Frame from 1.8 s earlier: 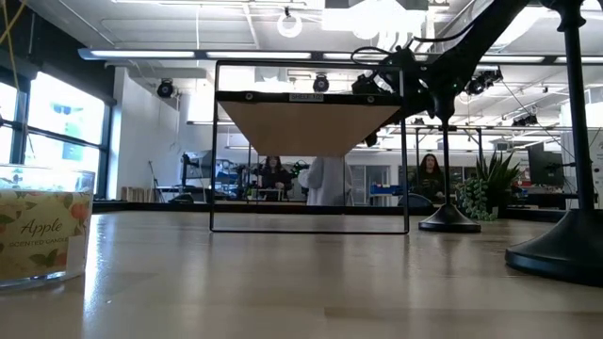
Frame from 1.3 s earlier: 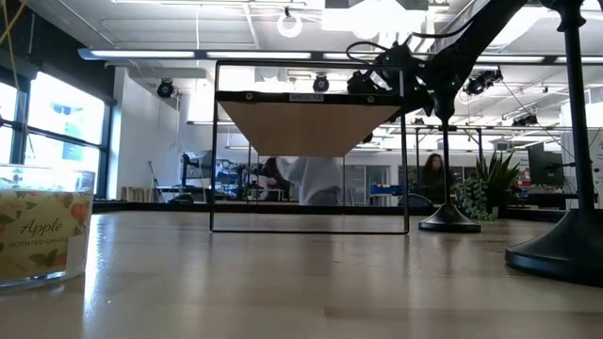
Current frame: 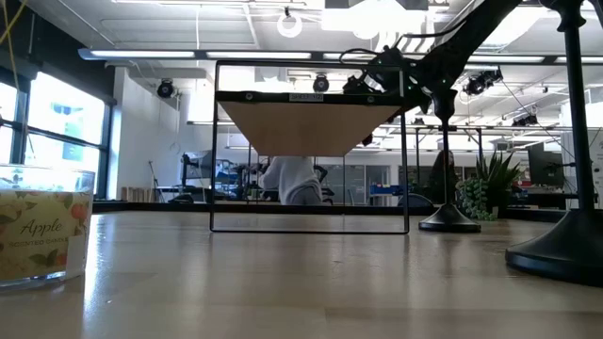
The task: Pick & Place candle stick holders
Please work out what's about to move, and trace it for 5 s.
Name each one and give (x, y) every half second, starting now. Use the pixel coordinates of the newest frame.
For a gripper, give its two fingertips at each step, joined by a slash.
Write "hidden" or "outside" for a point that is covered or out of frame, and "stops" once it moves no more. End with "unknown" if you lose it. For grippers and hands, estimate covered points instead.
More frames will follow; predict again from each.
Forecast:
robot's right gripper: (320, 132)/(324, 138) (322, 135)/(326, 141) (322, 136)/(326, 142) (323, 138)/(328, 144) (323, 138)/(328, 144) (319, 129)/(323, 136) (311, 111)/(315, 117) (306, 60)/(309, 67) outside outside outside/(480, 21)

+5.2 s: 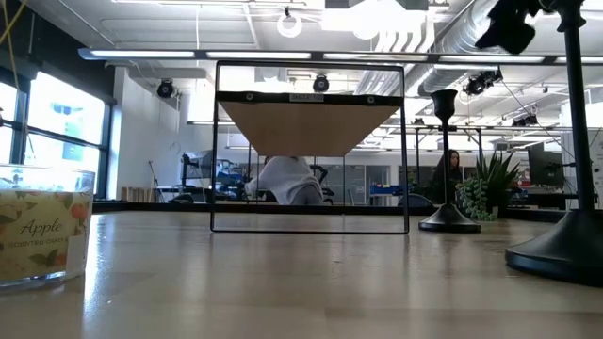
black candlestick holder: (448, 169) (448, 169) (448, 169) (448, 169) (448, 169) (446, 169) (446, 169) (441, 151) (430, 88) (402, 36) (366, 6)
robot's right gripper: (486, 24)/(474, 50) (460, 82)/(449, 95) (455, 93)/(445, 105) (450, 100)/(441, 111) (439, 105)/(431, 114) (435, 109)/(432, 114) (434, 110)/(431, 114) (432, 103)/(430, 107) (427, 31)/(425, 37) outside outside

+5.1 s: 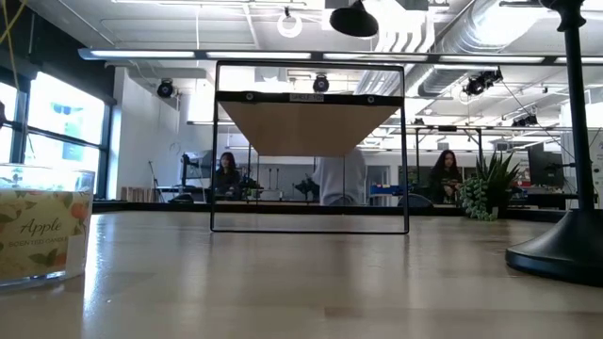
black candlestick holder: (357, 6) (324, 2) (319, 1) (319, 1) (318, 2) (316, 4) hidden hidden (264, 12) (263, 41) (271, 65)
robot's left gripper: outside outside outside outside outside outside outside outside outside (266, 31)/(266, 31) (281, 66)/(281, 65)

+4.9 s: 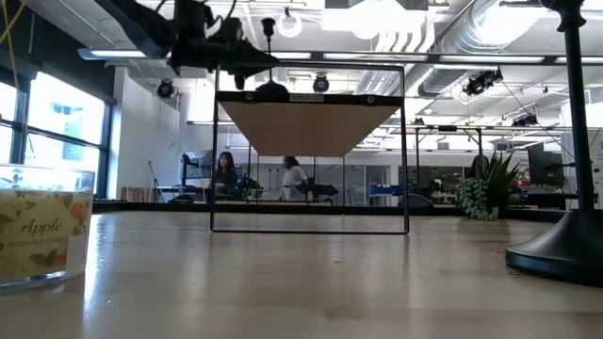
black candlestick holder: (270, 64) (275, 74) (280, 83) (282, 87) (283, 95) stops
robot's left gripper: (280, 62)/(280, 61) (284, 83)/(284, 83) (288, 85)/(288, 85) (288, 92)/(288, 92) (289, 100)/(290, 100) (290, 111)/(290, 111) (291, 112)/(291, 111) (291, 117)/(291, 114) (292, 115)/(292, 109) (292, 117)/(293, 102) (292, 107)/(291, 91)

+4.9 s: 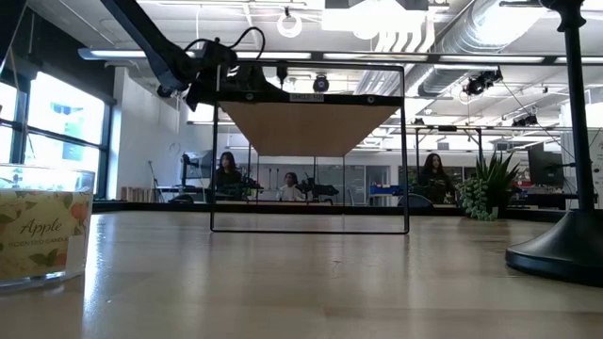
robot's left gripper: (292, 112)/(291, 95) (291, 85)/(291, 71) (295, 55)/(292, 40) outside outside outside outside outside outside outside outside

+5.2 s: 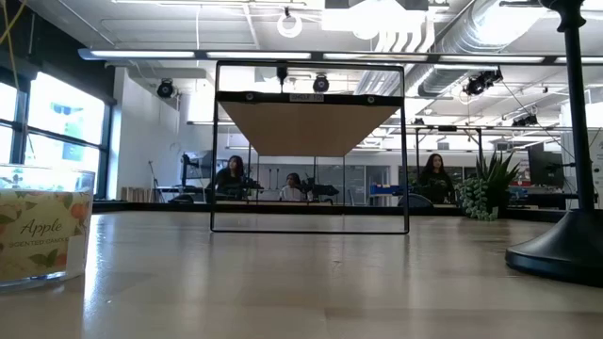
robot's left gripper: outside outside (50, 37)/outside (3, 81)/(42, 61) outside/(40, 105) outside/(50, 129) outside/(52, 152) (2, 173)/(55, 168) (0, 183)/(52, 181) (2, 187)/(48, 187) (2, 187)/(46, 186)

